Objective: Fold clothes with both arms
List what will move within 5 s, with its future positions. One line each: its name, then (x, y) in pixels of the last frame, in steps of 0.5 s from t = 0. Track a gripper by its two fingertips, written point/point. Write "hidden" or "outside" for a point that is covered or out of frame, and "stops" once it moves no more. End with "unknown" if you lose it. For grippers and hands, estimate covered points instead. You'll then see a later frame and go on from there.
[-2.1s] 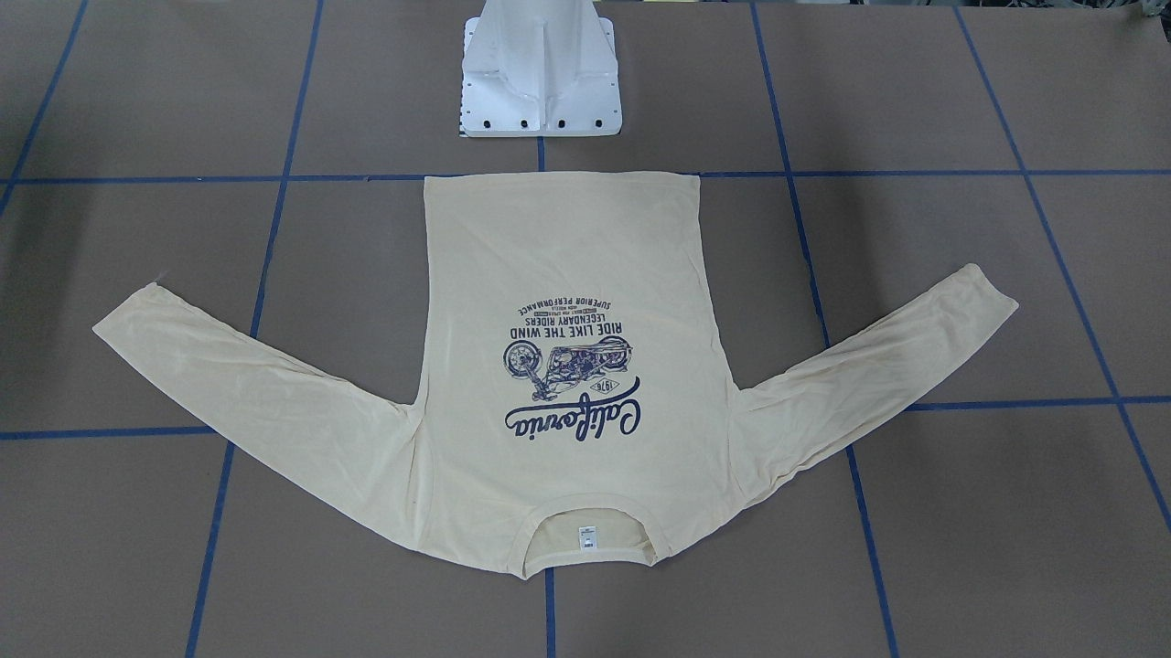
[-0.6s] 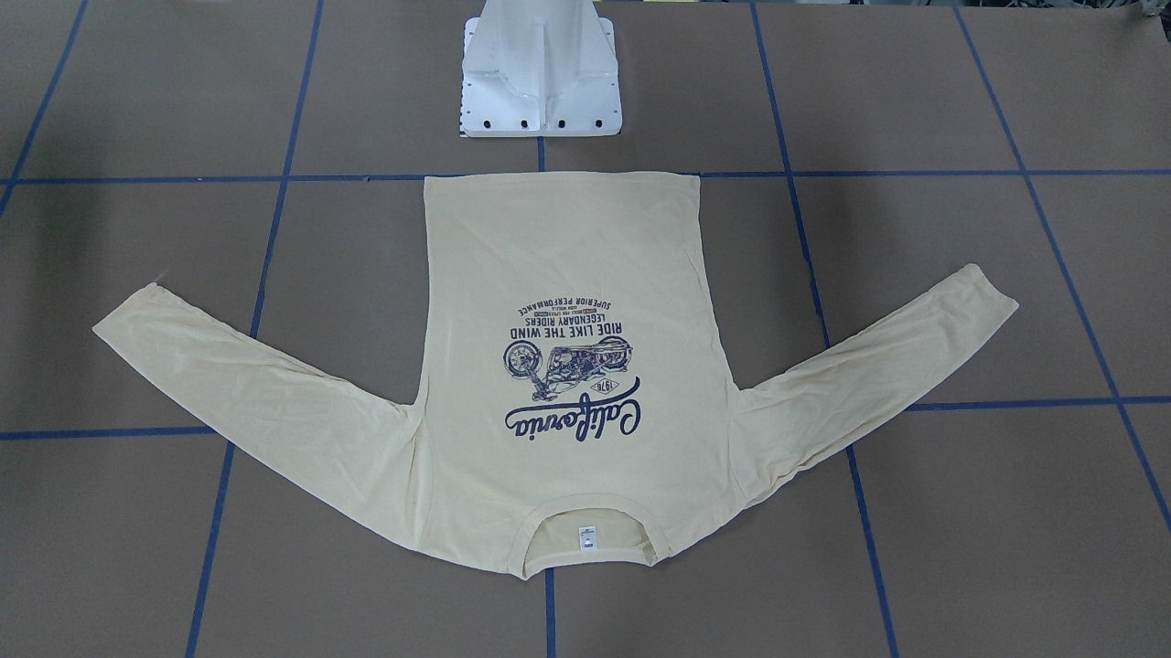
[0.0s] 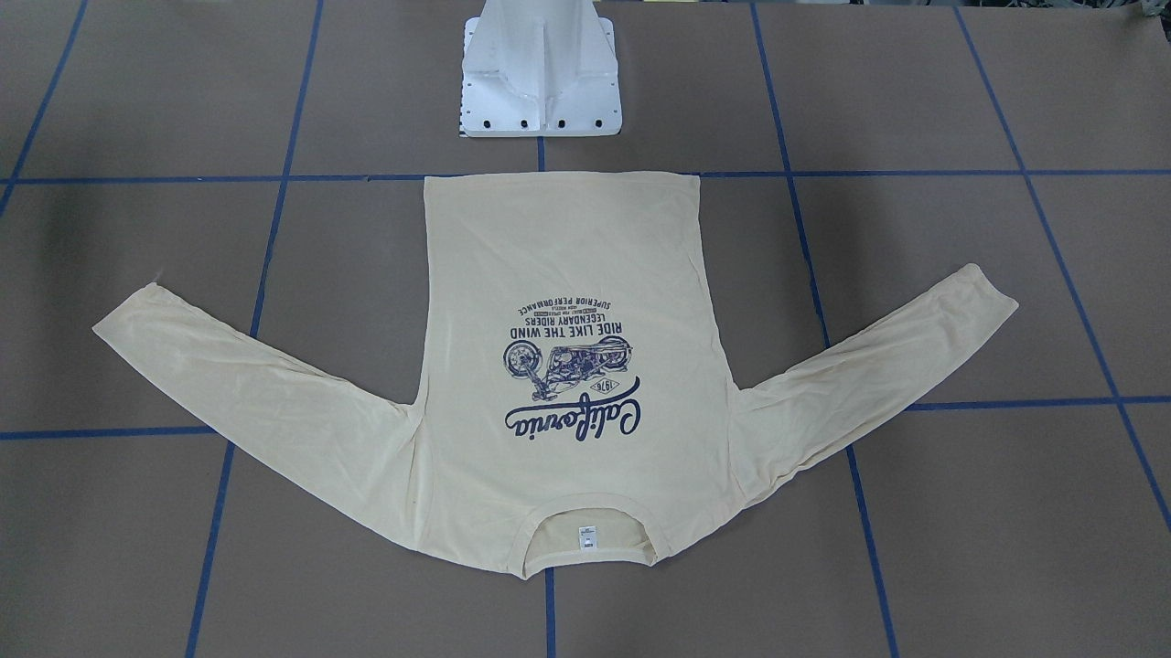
cream long-sleeve printed shirt: (560, 389) (560, 389) (560, 389) (560, 389) (560, 389) (560, 389) (561, 389) (563, 389) (573, 389) (591, 389) (608, 389)
robot's right gripper: outside (40, 301)/outside (91, 309)/(27, 322) (101, 324)/(45, 333) (124, 326)/(78, 333) (125, 323)/(87, 329) (110, 327)/(106, 328) (131, 316)/(129, 317) (248, 307)/(246, 307) (448, 312)/(446, 312) (645, 328)/(643, 328)

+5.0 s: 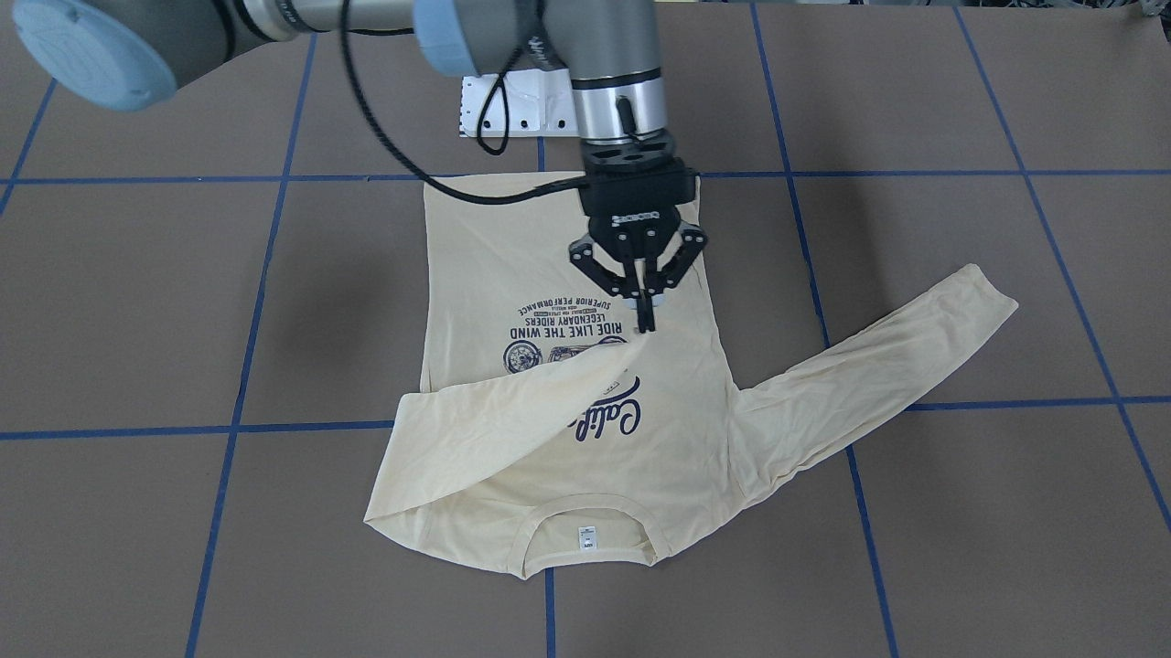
robot's left gripper: outside outside outside outside outside outside/(1118, 268) (1125, 280)/(1056, 257) (1041, 289)/(979, 271) (1001, 287)/(949, 271) (992, 287)/(957, 276) (994, 284)/(960, 274)
robot's right gripper: (638, 327)/(636, 327) (744, 338)/(743, 338) (799, 336)/(765, 335) (859, 312)/(770, 311) (716, 314)/(629, 312) (449, 300)/(360, 312) (224, 282)/(131, 304) (105, 271)/(15, 297) (96, 270)/(5, 297) stops

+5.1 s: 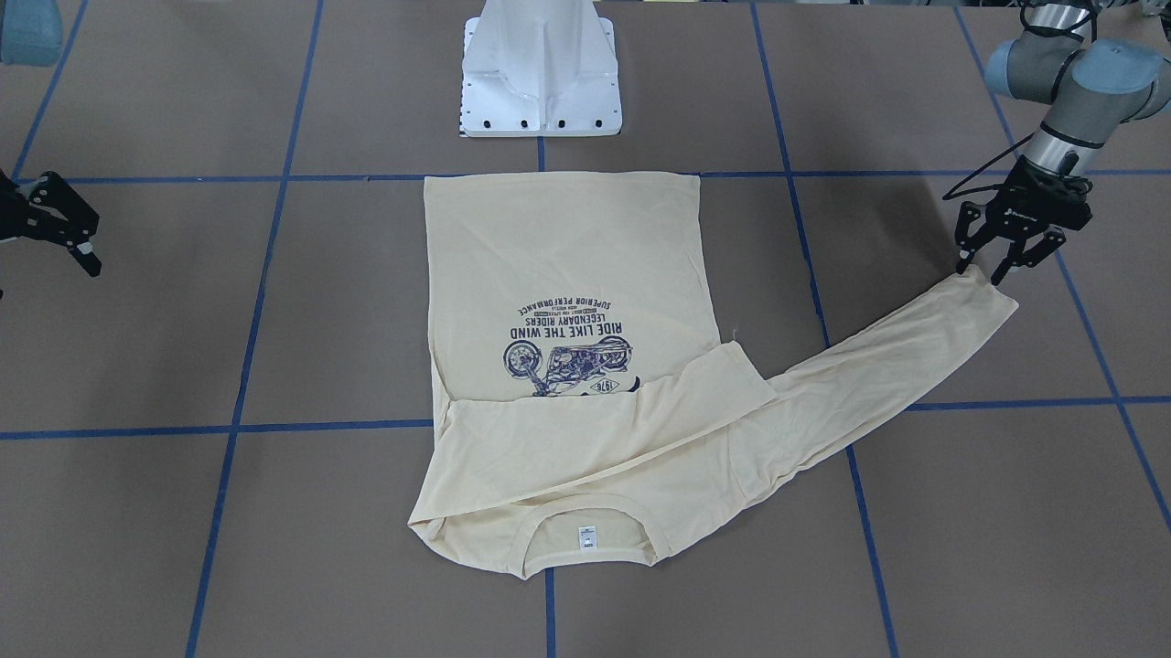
cream long-sleeve printed shirt: (615, 386) (613, 386) (612, 386) (606, 386) (597, 386) (587, 386) stops
robot's left gripper: (993, 284)/(960, 273) (981, 282)/(967, 277) (962, 275)/(961, 275) (928, 351)/(927, 351) (829, 410)/(828, 409) (713, 416)/(712, 416) (558, 432)/(557, 432) (454, 401)/(452, 401) (454, 407)/(414, 400) (626, 356)/(559, 330) (769, 271)/(706, 250)
robot's right gripper: (96, 274)/(5, 301) (96, 276)/(5, 302) (97, 277)/(6, 303) (98, 277)/(7, 303) (98, 278)/(7, 304) (99, 279)/(8, 305) (100, 279)/(8, 305) (100, 279)/(9, 305) (106, 280)/(14, 306) (265, 282)/(185, 301) (441, 209)/(372, 218)

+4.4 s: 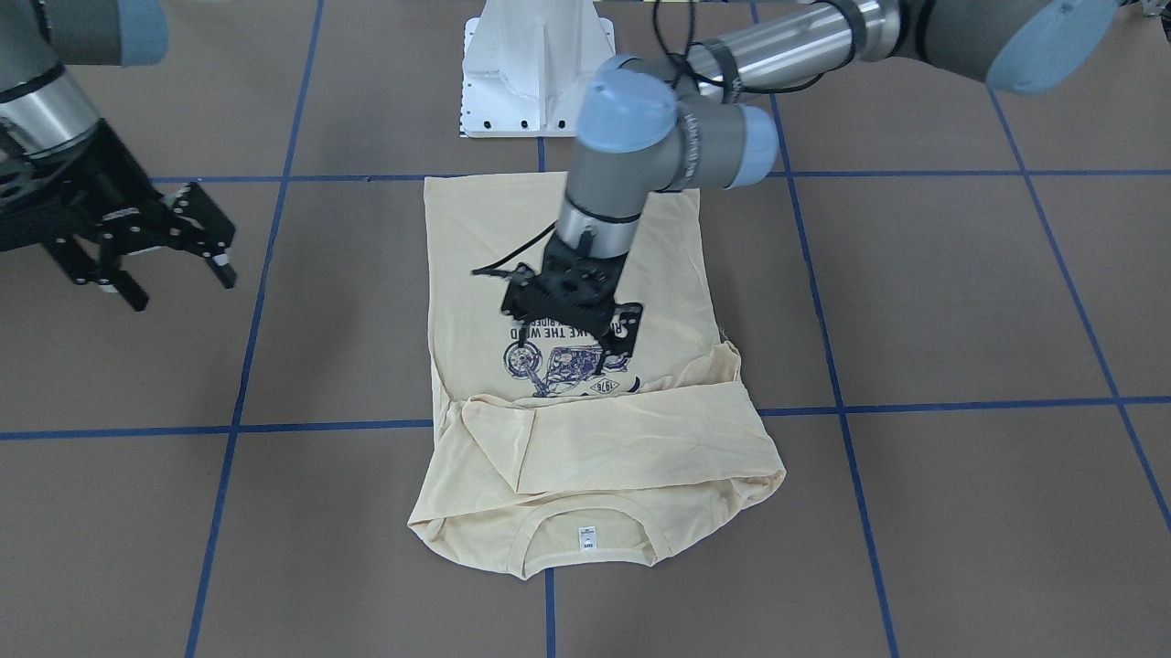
robot's left gripper: (595, 370)/(526, 345) (760, 280)/(696, 258) (764, 228)/(709, 214) (728, 200)/(677, 193) (693, 186)/(660, 181) (694, 186)/(664, 182) (698, 187)/(668, 183) (702, 188)/(674, 184) (697, 188)/(678, 185) (683, 183)/(682, 183) (680, 182)/(678, 181)
robot's right gripper: (228, 284)/(146, 306) (426, 220)/(355, 230) (469, 174)/(406, 180) (462, 173)/(400, 178) (463, 172)/(401, 178) (465, 171)/(403, 177) (465, 172)/(404, 177) (466, 172)/(404, 178) (466, 172)/(404, 178) (464, 182)/(403, 187) (461, 194)/(406, 200)

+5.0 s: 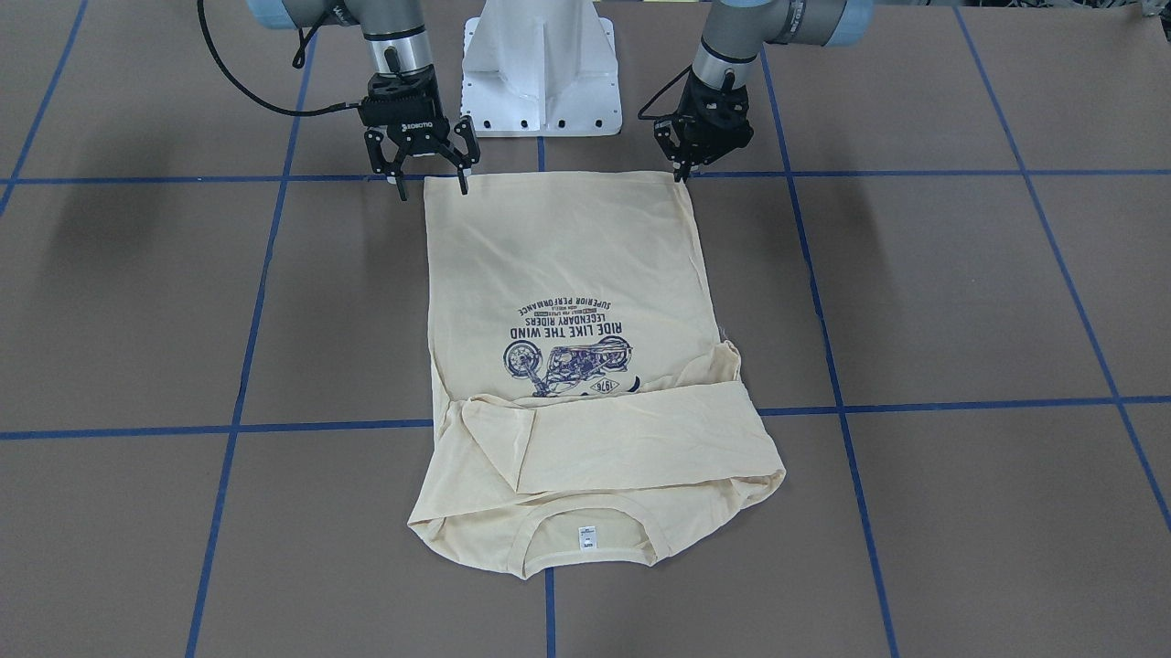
cream long-sleeve printed shirt: (580, 382) (580, 382) (580, 382) (580, 382) (580, 382) (580, 382) (580, 382) (580, 382) (578, 344) (576, 297) (575, 253)
robot's left gripper: (680, 182)/(678, 181) (679, 181)/(677, 181) (679, 181)/(678, 181) (679, 181)/(678, 181) (679, 181)/(678, 180) (680, 181)/(679, 181) (679, 181)/(678, 180) (677, 179)/(676, 179) (673, 155)/(672, 155) (677, 45)/(676, 45) (680, 72)/(679, 71)
robot's right gripper: (462, 194)/(406, 200) (438, 195)/(410, 196) (431, 190)/(409, 191) (435, 181)/(413, 182) (437, 178)/(416, 178) (434, 180)/(418, 180) (438, 183)/(425, 183) (434, 186)/(428, 186) (434, 178)/(433, 178) (416, 63)/(415, 64) (423, 71)/(422, 71)

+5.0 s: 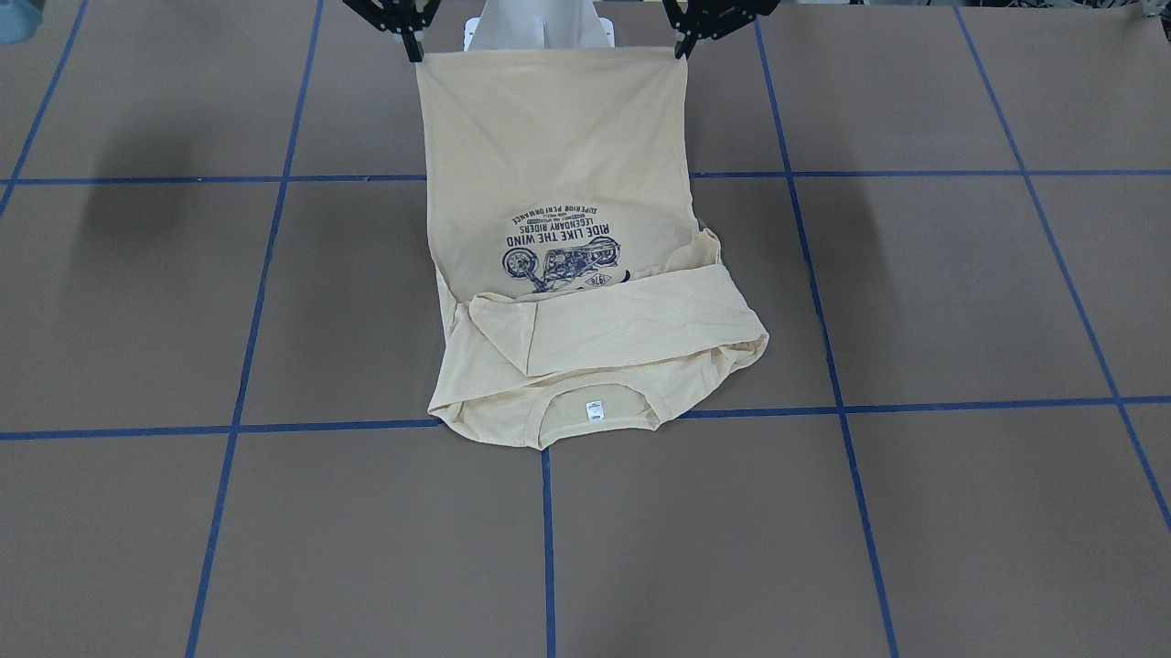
cream long-sleeve printed shirt: (574, 252) (579, 281) (584, 310) (588, 333) stops
robot's left gripper: (680, 67)/(679, 66) (696, 184)/(694, 184) (724, 217)/(722, 217) (740, 257)/(739, 257) (744, 339)/(743, 340) (757, 371)/(755, 371) (764, 378)/(762, 378) (784, 383)/(754, 380) (802, 347)/(735, 333) (768, 289)/(711, 277) (721, 265)/(687, 258)
robot's right gripper: (421, 66)/(420, 66) (443, 198)/(442, 198) (438, 234)/(437, 234) (440, 275)/(439, 275) (455, 361)/(454, 361) (456, 389)/(455, 389) (445, 398)/(444, 398) (453, 402)/(426, 400) (444, 385)/(370, 388) (387, 354)/(310, 363) (384, 350)/(307, 360)

